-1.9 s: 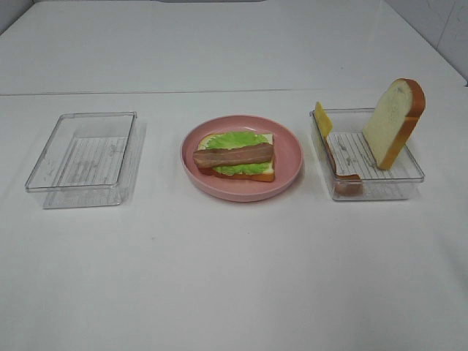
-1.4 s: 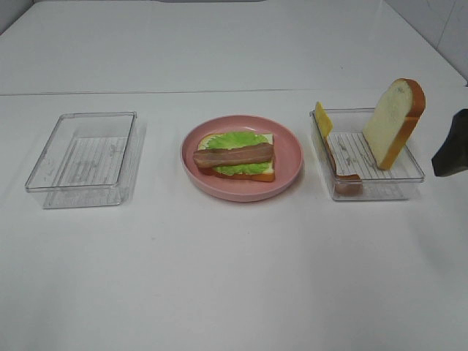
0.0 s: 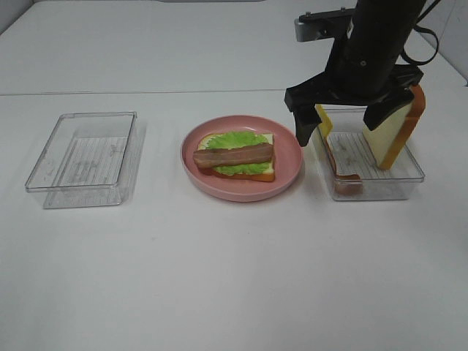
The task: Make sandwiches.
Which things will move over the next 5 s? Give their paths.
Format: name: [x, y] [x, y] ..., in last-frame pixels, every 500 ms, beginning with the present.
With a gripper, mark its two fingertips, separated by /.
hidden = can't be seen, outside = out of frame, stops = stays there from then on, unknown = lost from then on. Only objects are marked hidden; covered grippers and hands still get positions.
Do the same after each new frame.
bacon strip: [339, 170] [339, 170] [339, 170] [341, 170] [349, 143] [355, 99] [304, 92] [236, 105] [204, 121] [200, 135] [207, 139]
black robot gripper: [303, 146]/[370, 130] [300, 165]/[359, 148] [311, 171]/[344, 160] [333, 163]/[340, 160] [354, 127]/[358, 126] [358, 81]/[361, 80] [310, 74]/[314, 73] [244, 89]/[247, 88] [208, 108]/[212, 106] [207, 127]/[211, 126] [219, 132]/[223, 130]

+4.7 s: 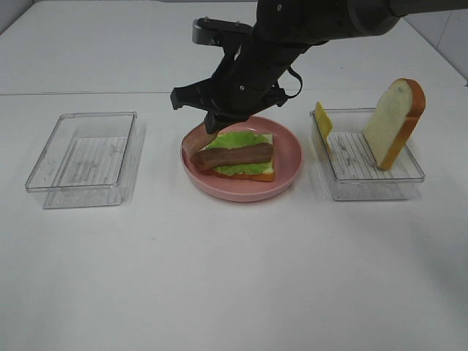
bacon strip: [200, 139] [211, 140] [222, 140] [227, 142] [231, 143] stops
yellow cheese slice: [323, 126] [323, 126] [323, 126] [323, 126] [323, 126] [323, 126] [323, 126] [323, 126] [323, 126] [324, 126] [329, 105]
black robot gripper: [209, 134]/[214, 132] [224, 130]/[228, 129] [239, 127]/[243, 125] [247, 116]/[275, 101] [255, 103]/[310, 74] [294, 105]/[354, 79] [295, 130]/[352, 111] [301, 133]/[352, 119] [307, 133]/[352, 123] [319, 129]/[332, 126] [327, 105]/[333, 103]

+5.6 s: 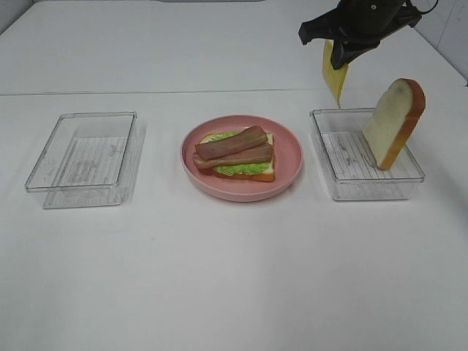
yellow cheese slice: [335, 73] [293, 99] [252, 124] [214, 148] [225, 149] [236, 150] stops
black robot gripper: [336, 69]/[339, 68] [298, 95]/[301, 93] [259, 120]/[264, 118] [224, 144]/[230, 141] [227, 147]/[251, 131] [233, 148]/[275, 120] [288, 113]/[340, 91] [343, 79]/[405, 61] [384, 62]/[451, 51] [379, 93]/[441, 91] [373, 114]/[422, 112]

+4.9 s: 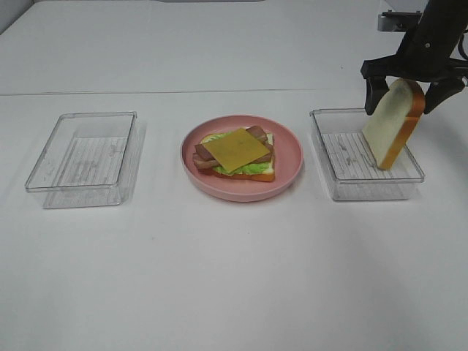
white bread slice: [393, 124] [390, 123] [390, 62] [299, 56] [250, 90] [222, 118] [228, 129] [234, 139] [237, 144] stops
black robot gripper: [369, 115]/[426, 114] [385, 113]/[410, 107] [388, 52]/[416, 42] [296, 44]/[325, 32] [248, 78]/[274, 67] [220, 106]/[247, 97] [222, 117]/[260, 109] [235, 104]/[283, 94] [267, 44]/[326, 24] [319, 32]/[392, 3] [397, 102]/[453, 79]

